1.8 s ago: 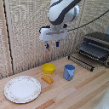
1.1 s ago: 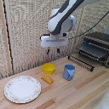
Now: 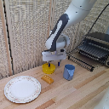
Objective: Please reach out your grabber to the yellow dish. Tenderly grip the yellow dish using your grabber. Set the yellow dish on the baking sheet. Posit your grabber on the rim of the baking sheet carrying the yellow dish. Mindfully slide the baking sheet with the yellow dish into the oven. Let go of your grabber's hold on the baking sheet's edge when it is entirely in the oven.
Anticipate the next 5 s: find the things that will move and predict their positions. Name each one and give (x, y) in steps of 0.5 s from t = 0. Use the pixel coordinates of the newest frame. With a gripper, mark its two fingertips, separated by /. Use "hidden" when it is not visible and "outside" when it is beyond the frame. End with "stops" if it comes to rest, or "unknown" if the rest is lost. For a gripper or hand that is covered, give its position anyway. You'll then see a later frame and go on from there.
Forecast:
yellow dish: (49, 68) (49, 68) (48, 68) (48, 65) (51, 56) (56, 46) (63, 37) (72, 32) (80, 35) (84, 39) (87, 42)
gripper: (59, 65)/(50, 66) (58, 67)/(50, 68) (56, 69)/(52, 69) (54, 65)/(54, 66) (57, 55)/(57, 55) (62, 45)/(62, 45) (69, 36)/(69, 36) (79, 32)/(79, 32) (87, 35)/(87, 35) (91, 39)/(91, 39) (95, 43)/(95, 43)

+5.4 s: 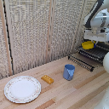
yellow dish: (88, 45) (89, 46) (90, 47) stops
gripper: (95, 46)/(95, 46) (97, 47)/(97, 47) (97, 49)/(94, 48) (102, 44)/(93, 42) (104, 35)/(95, 33) (105, 28)/(95, 28) (106, 24)/(94, 26) (102, 26)/(91, 28) (101, 26)/(90, 28) (104, 23)/(93, 27) (107, 20)/(96, 26)

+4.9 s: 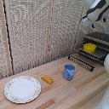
gripper: (106, 20)/(95, 26) (106, 19)/(96, 26) (104, 20)/(95, 28) (97, 26)/(91, 35) (89, 35)/(84, 43) (83, 42)/(79, 49) (84, 46)/(79, 53) (85, 48)/(80, 55) (85, 51)/(83, 55) (85, 53)/(84, 54) (85, 52)/(85, 53)

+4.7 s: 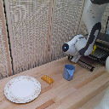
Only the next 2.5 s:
ridged metal baking sheet: (94, 51) (96, 50) (98, 49) (100, 48) (102, 48) (102, 47)
gripper: (85, 53)/(84, 54) (85, 51)/(85, 52) (87, 50)/(86, 51) (91, 50)/(91, 51) (94, 49)/(93, 49) (94, 47)/(91, 49)

